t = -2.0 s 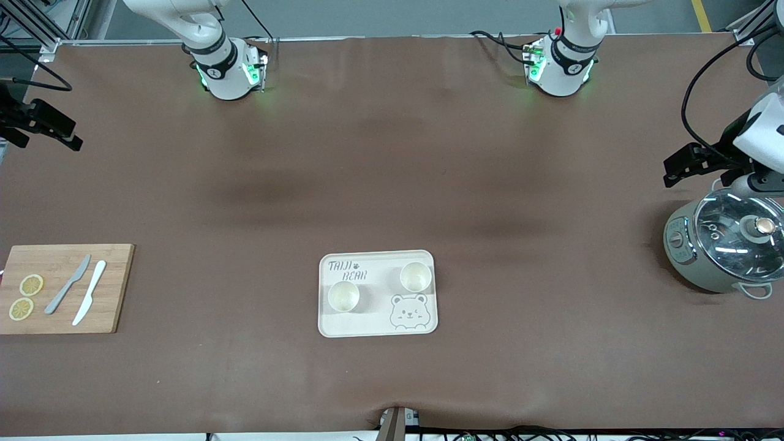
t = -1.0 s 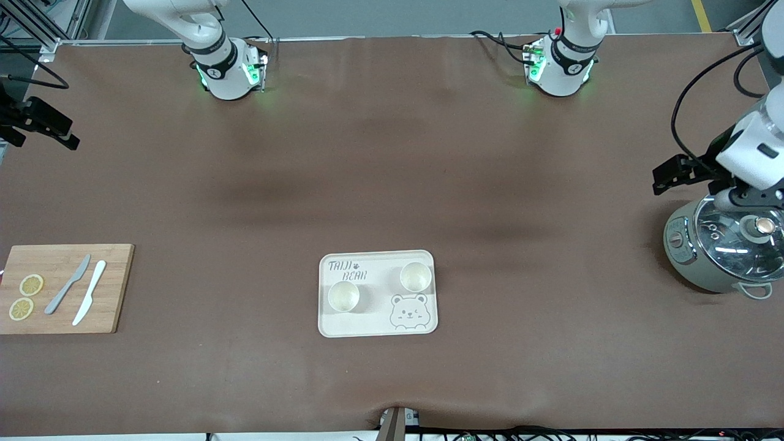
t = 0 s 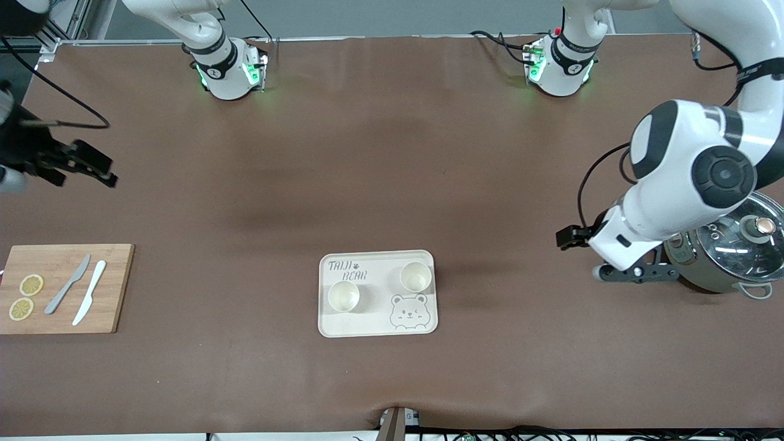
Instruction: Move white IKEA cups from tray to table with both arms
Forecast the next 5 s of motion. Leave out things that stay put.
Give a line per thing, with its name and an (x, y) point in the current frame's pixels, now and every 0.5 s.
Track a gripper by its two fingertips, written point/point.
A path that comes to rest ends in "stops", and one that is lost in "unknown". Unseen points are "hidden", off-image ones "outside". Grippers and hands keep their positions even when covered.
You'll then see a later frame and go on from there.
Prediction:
white cup: (415, 277) (415, 277) (415, 277) (415, 277) (415, 277) (415, 277) (416, 277) (418, 278) (422, 281) (460, 285) (501, 290)
robot's left gripper: (564, 246)/(607, 246) (520, 261)/(561, 259) (474, 264)/(510, 258) (441, 274)/(474, 267) (424, 279)/(456, 273) (414, 279)/(445, 274) (419, 278)/(436, 275) (425, 280)/(426, 280) (428, 283)/(429, 283) (472, 285)/(473, 285) (511, 293)/(512, 293)
robot's right gripper: (65, 181)/(112, 182) (174, 241)/(216, 246) (251, 272)/(291, 274) (273, 289)/(309, 290) (288, 293)/(323, 292) (301, 294)/(336, 293) (311, 295)/(345, 294) (316, 295)/(350, 294) (332, 297)/(345, 297) (340, 297)/(341, 297) (344, 300)/(345, 300)

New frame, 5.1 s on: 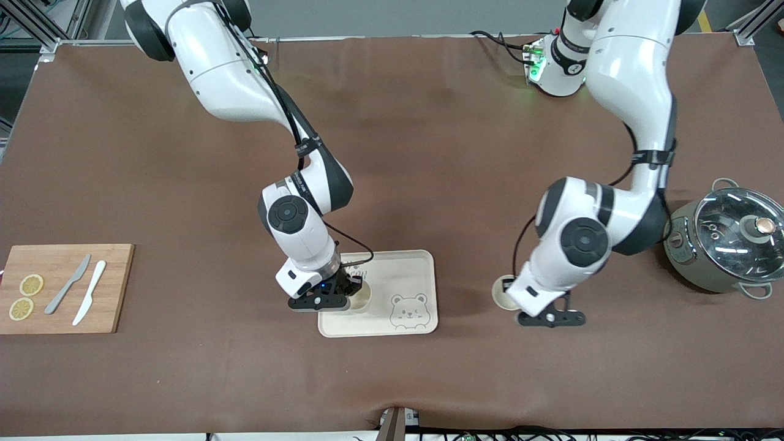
white cup: (355, 294) (335, 285) (277, 281) (228, 290) (191, 303) (195, 314) (200, 325) (205, 330) stops
white cup: (508, 292) (562, 300) (580, 299) (588, 301) stops
robot's left gripper: (522, 295)/(524, 295) (575, 302)/(577, 302) (594, 300)/(595, 300) (600, 302)/(601, 302) (600, 304)/(605, 305) (589, 306)/(613, 307) (597, 306)/(634, 310) (617, 297)/(658, 302) (625, 273)/(670, 274) (627, 254)/(673, 253) (625, 227)/(673, 229)
robot's right gripper: (344, 299)/(345, 299) (322, 288)/(323, 288) (262, 283)/(264, 283) (203, 294)/(205, 294) (175, 312)/(177, 312) (179, 328)/(180, 328) (188, 334)/(189, 333) (193, 336)/(194, 336) (185, 339)/(201, 335) (150, 330)/(188, 319) (54, 262)/(102, 251)

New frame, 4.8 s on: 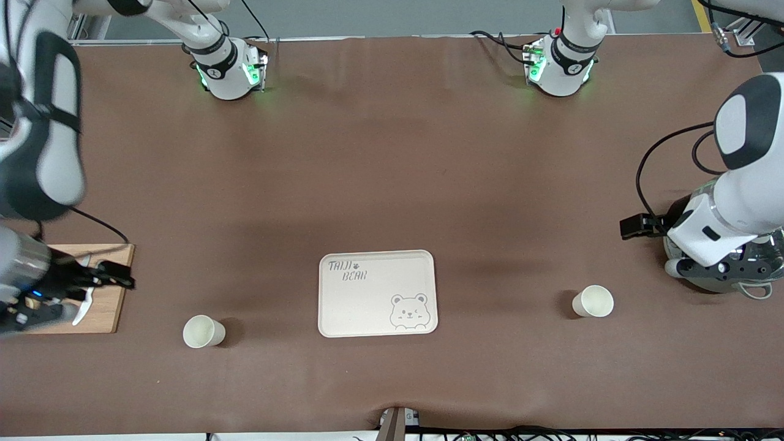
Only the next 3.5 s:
robot's left gripper: (625, 235)/(672, 236) (622, 219)/(670, 221) (606, 203)/(655, 205) (620, 181)/(672, 182) (643, 172)/(696, 172) (646, 173)/(699, 173) (651, 173)/(705, 175) unknown
robot's right gripper: (87, 295)/(131, 284) (35, 212)/(85, 205) (56, 169)/(101, 169) (52, 165)/(99, 165) (38, 165)/(86, 164) (25, 164)/(73, 165) (27, 166)/(75, 166) unknown

